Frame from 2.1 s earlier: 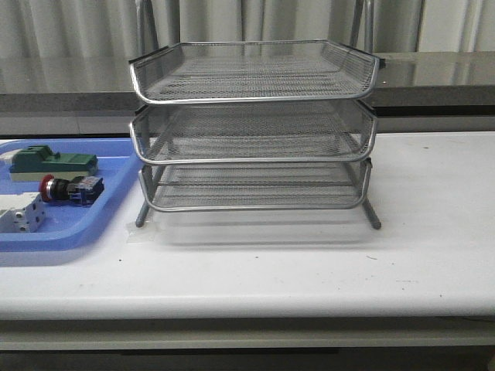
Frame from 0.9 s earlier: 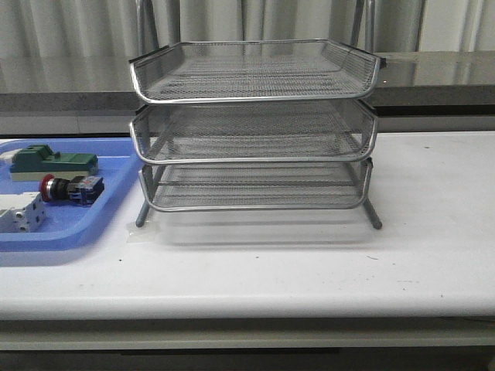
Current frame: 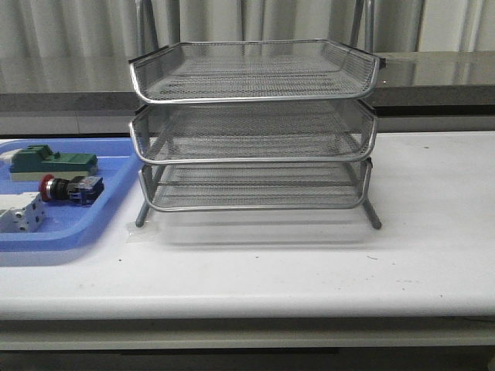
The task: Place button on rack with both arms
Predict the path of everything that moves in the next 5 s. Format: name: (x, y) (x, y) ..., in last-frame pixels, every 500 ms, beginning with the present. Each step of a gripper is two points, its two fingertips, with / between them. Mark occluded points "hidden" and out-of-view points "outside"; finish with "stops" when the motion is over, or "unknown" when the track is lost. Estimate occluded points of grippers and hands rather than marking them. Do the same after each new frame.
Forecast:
silver wire mesh tray: (254, 132) (254, 132) (254, 132) (253, 132) (253, 131) (252, 130) (253, 140) (257, 167) stops
robot's right gripper: outside (493, 122)/outside (424, 117)/(459, 149) (369, 117)/(397, 147) (331, 136)/(354, 165) (335, 150)/(345, 161) (343, 175)/(353, 187) (380, 219)/(393, 233) (380, 201)/(418, 231) (449, 219)/(493, 235) outside

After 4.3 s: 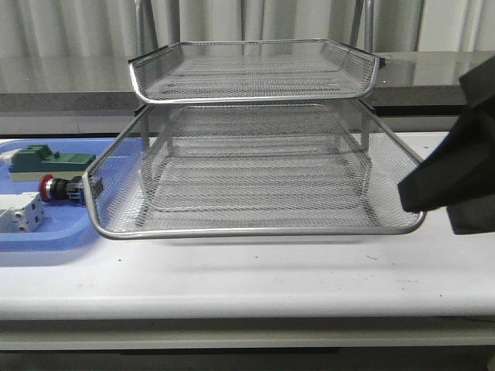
robot's right gripper: (407, 202)/(448, 226) outside outside stops

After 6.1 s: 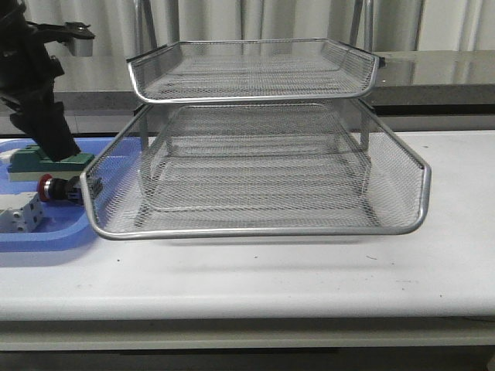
red push button switch: (71, 189) (71, 189) (71, 189) (68, 187) (63, 182) (70, 105) (35, 26) (41, 9) (120, 45) (199, 100) (218, 122)
robot's left gripper: (56, 139)/(64, 157) (68, 162)/(69, 182) (82, 175)/(79, 196) (89, 188)/(86, 208) (84, 188)/(82, 198) (88, 106)/(90, 115) (51, 24)/(57, 32) outside/(49, 1) (156, 28)/(157, 36) (237, 104)/(240, 114) (256, 131)/(261, 143)

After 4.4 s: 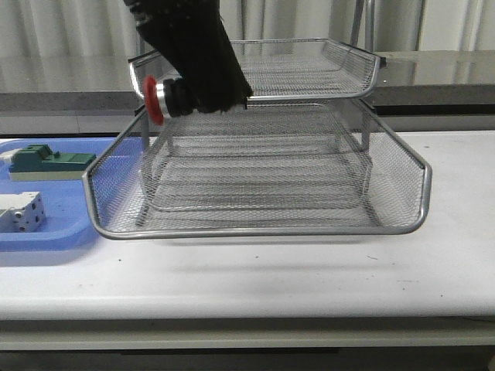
red push button switch: (196, 95) (214, 118) (230, 139) (237, 155) (243, 168) stops
robot's left gripper: (226, 90)/(229, 99) (256, 129)/(261, 141) (255, 131)/(262, 148) (252, 131)/(259, 149) (233, 45)/(248, 54) outside outside outside outside outside outside

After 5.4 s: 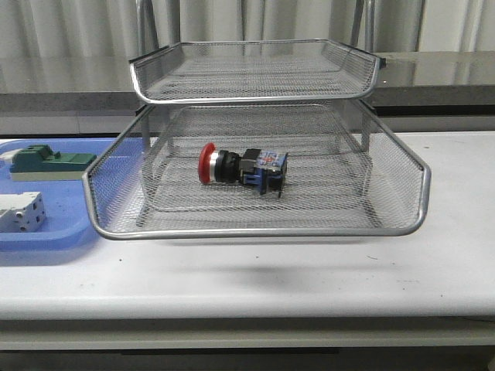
red push button switch: (243, 168) (243, 168) (243, 168) (243, 168) (245, 166) (245, 146) (246, 130) (246, 124) stops
silver wire mesh tray: (257, 170) (257, 170) (257, 170) (257, 170) (258, 169) (255, 151) (255, 137) (254, 131) stops
robot's right gripper: outside outside (482, 208)/(482, 208) (351, 267)/(351, 267) (324, 270)/(324, 270) (316, 225)/(316, 225) (310, 171)/(310, 171) (313, 164)/(313, 164) (395, 65)/(395, 65) outside outside

